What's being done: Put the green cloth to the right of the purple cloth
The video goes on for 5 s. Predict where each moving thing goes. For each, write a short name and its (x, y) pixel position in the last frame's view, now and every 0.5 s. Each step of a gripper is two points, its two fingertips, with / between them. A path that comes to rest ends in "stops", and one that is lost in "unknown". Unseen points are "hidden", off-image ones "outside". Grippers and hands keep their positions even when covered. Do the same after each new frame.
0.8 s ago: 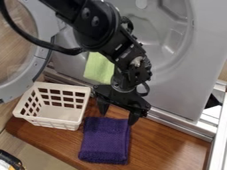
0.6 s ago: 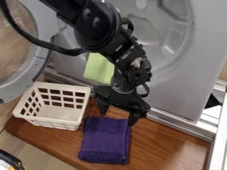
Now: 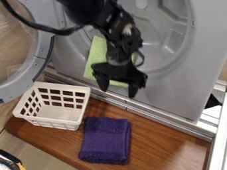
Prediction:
green cloth: (110, 63) (110, 63) (110, 62) (109, 63) (107, 67) (106, 54) (127, 74) (146, 104) (152, 127) (155, 140) (157, 144)
black robot gripper: (104, 91)/(132, 98) (105, 74)/(129, 78) (108, 73)/(124, 76) (110, 74)/(119, 76) (110, 79)/(116, 81) (108, 66)/(116, 67) (129, 85)/(137, 88) (148, 117)/(156, 119) (153, 139)/(160, 142) (152, 149)/(163, 154) (146, 145)/(169, 157)

